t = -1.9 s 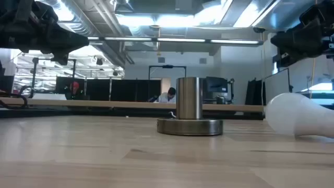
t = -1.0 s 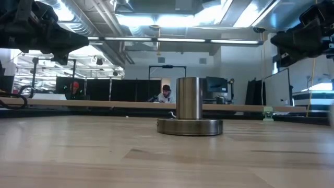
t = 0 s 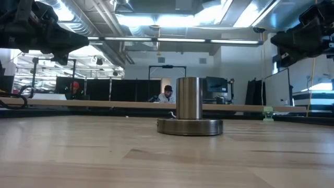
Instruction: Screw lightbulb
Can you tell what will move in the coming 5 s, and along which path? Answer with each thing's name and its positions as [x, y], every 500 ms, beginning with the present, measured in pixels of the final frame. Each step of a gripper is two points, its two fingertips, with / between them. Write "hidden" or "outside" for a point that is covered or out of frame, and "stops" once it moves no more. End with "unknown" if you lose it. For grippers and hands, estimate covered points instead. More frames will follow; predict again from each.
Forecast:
white lightbulb: hidden hidden hidden hidden [333, 115] [316, 117] [300, 117] [295, 116] [290, 115] [272, 98] [243, 52]
robot's left gripper: [88, 42]/[87, 40] [87, 17]/[85, 14] outside outside outside [127, 2]/outside [126, 0]/outside [126, 1]/outside [127, 2]/outside [128, 1]/outside [138, 16]/outside
robot's right gripper: [273, 40]/[272, 41] [267, 20]/[266, 22] outside outside outside outside outside outside outside/[320, 148] [308, 140]/[297, 138] [275, 63]/[268, 69]

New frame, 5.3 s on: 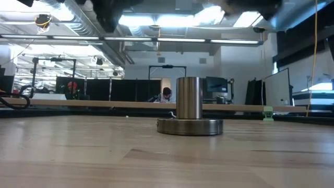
white lightbulb: [218, 3] hidden hidden [170, 5] [168, 10] [165, 15] [163, 21] [162, 26] [161, 30] [160, 31] [155, 34]
robot's left gripper: outside outside outside outside outside [159, 8]/outside [155, 18]/outside [161, 20]/outside [164, 29]/[152, 8] [165, 29]/[154, 11] [161, 31]/[150, 15]
robot's right gripper: [221, 4]/[221, 12] outside outside [177, 24]/[177, 31] [179, 31]/[179, 37] [181, 37]/[181, 44] [180, 53]/[181, 59] [180, 55]/[181, 61] [178, 56]/[179, 62] [178, 56]/[179, 61] [187, 50]/[188, 60]

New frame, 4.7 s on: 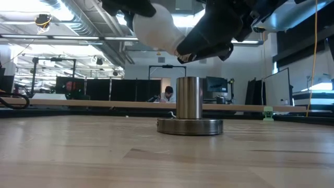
white lightbulb: [160, 32] [151, 35] [143, 29] [139, 34] [130, 41] [137, 31] [141, 24] [153, 29] [149, 35] [152, 33] [156, 30]
robot's left gripper: [165, 28]/[154, 12] [155, 28]/[147, 14] [147, 25]/[140, 8] [143, 30]/[140, 14] [134, 37]/[129, 24] [144, 28]/[137, 12] [152, 16]/outside [166, 18]/[163, 1] [162, 23]/[159, 7] [169, 26]/[170, 10] [165, 21]/[167, 3]
robot's right gripper: [178, 56]/[179, 61] [217, 43]/[213, 57] [214, 96]/[209, 100] [181, 111]/[181, 111] [206, 92]/[201, 96] [174, 17]/[173, 28] [166, 40]/[166, 42] [163, 53]/[163, 54] [178, 53]/[178, 53] [220, 75]/[216, 78] [209, 90]/[200, 96]

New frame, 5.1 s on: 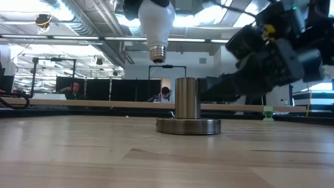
white lightbulb: [157, 29] [163, 33] [172, 40] [177, 55] [177, 61] [181, 57] [190, 26] [192, 23] [191, 28] [191, 33] [187, 49]
metal lamp socket with round base: [188, 107] [184, 107] [182, 107] [181, 107] [180, 107] [184, 102] [199, 79] [201, 77] [200, 82] [199, 87] [188, 103]
robot's left gripper: [165, 21]/[167, 3] [168, 19]/[171, 0] [173, 32]/[186, 17] [176, 48]/[192, 36] [177, 60]/[192, 50] [179, 56]/[192, 45] [194, 38]/[204, 18] [213, 4]/outside outside [199, 30]/[198, 13] [196, 55]/[197, 44]
robot's right gripper: [207, 96]/[198, 101] [174, 114]/[171, 114] [171, 113]/[172, 113] [171, 114]/[174, 113] [169, 113]/[171, 112] [170, 105]/[171, 108] [178, 71]/[172, 80] [215, 17]/[195, 40] outside/[196, 10] [184, 73]/[178, 78] [169, 111]/[169, 110]

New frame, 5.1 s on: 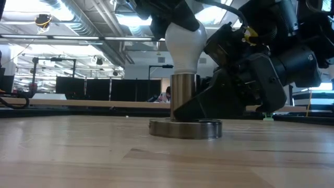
white lightbulb: [186, 52] [181, 54] [182, 53] [182, 54] [181, 54] [180, 56] [179, 57] [180, 57] [180, 57] [179, 57] [182, 46]
metal lamp socket with round base: [185, 107] [180, 106] [182, 107] [181, 107] [181, 107] [179, 107] [178, 107] [178, 107] [178, 107] [178, 107] [184, 100]
robot's left gripper: [196, 53]/[197, 42] [196, 56]/[199, 41] [196, 41]/[199, 23] [180, 35]/[194, 11] [175, 17]/outside [152, 16]/outside [153, 19]/[164, 2] [176, 31]/[191, 12] [177, 47]/[192, 33] [180, 51]/[190, 41] [184, 48]/[185, 36]

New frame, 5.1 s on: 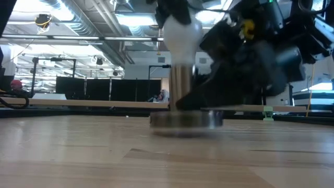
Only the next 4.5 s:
white lightbulb: [183, 44] hidden hidden hidden hidden hidden hidden [166, 46] [166, 46] [166, 28]
metal lamp socket with round base: [186, 98] [250, 37] [238, 31] [225, 26] [205, 30] [195, 53] [184, 75] [176, 93] [177, 93] [181, 81]
robot's left gripper: [185, 45]/[185, 32] outside outside [201, 1]/outside [177, 8]/outside [148, 6]/outside [159, 14]/outside [169, 34]/[177, 18] [169, 42]/[176, 30] [172, 33]/[171, 19]
robot's right gripper: [172, 96]/[167, 99] outside/[201, 22] outside outside [190, 11]/[171, 33] [164, 83]/[165, 85] [164, 97]/[167, 97] [164, 99]/[167, 98] [164, 99]/[167, 98] [166, 79]/[164, 84]

